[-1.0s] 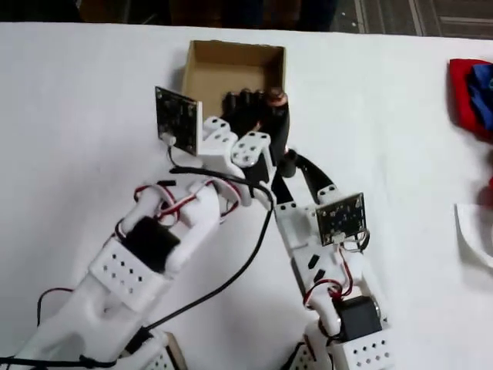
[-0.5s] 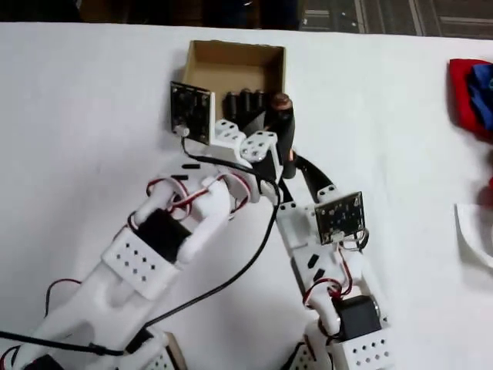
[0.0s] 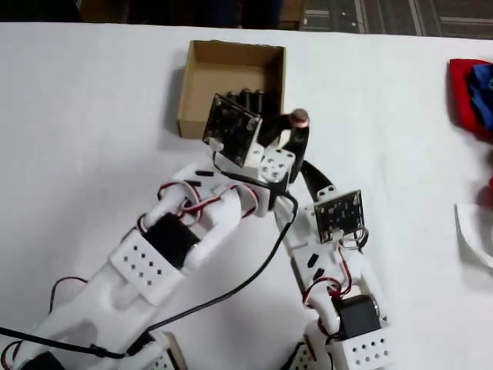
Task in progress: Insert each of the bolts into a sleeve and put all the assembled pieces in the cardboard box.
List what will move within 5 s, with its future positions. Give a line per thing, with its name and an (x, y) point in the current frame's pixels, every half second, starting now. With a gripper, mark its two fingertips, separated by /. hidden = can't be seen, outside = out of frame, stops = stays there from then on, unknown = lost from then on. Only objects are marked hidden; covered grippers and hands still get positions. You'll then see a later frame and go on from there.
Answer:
copper-coloured bolt: (298, 122) (293, 143) (288, 161) (288, 166) (295, 155) (292, 104) hidden (216, 81) (216, 88) (216, 95) (216, 99)
black sleeve: (291, 169) hidden (287, 170) (287, 171) (294, 160) (291, 109) hidden hidden hidden hidden hidden
left gripper: (290, 119)/(307, 125) (286, 140)/(303, 146) (279, 160)/(287, 166) (247, 141)/(272, 152) (136, 168)/(161, 171) (103, 206)/(123, 206) (106, 217)/(123, 217) stops
right gripper: (281, 166)/(298, 160) (280, 165)/(297, 159) (278, 166)/(296, 160) (277, 166)/(296, 162) (283, 156)/(304, 152) (269, 96)/(287, 91) (235, 81)/(250, 78) (210, 87)/(226, 84) (211, 93)/(226, 90) (211, 100)/(226, 96) (211, 104)/(228, 101)

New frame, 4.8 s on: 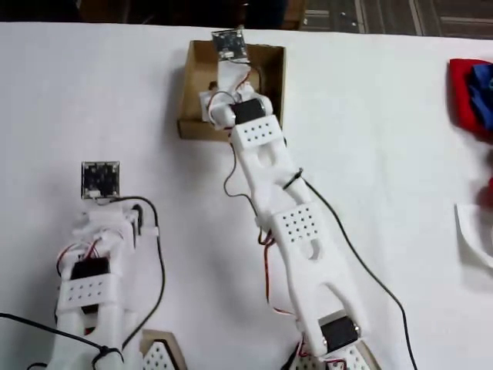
left gripper: (106, 217)/(123, 217) (106, 217)/(123, 217) (106, 217)/(123, 217) (83, 190)/(103, 190) (83, 208)/(103, 208) (87, 222)/(106, 222) (105, 237)/(120, 239) (131, 249)/(144, 252) (146, 254)/(158, 257) (132, 251)/(145, 253) (132, 251)/(145, 253)
right gripper: (211, 103)/(226, 100) (211, 105)/(229, 101) (221, 101)/(242, 97) (281, 83)/(302, 82) (310, 169)/(332, 169) (318, 226)/(340, 225) (307, 244)/(327, 241) (305, 251)/(322, 249) (308, 257)/(324, 256) stops

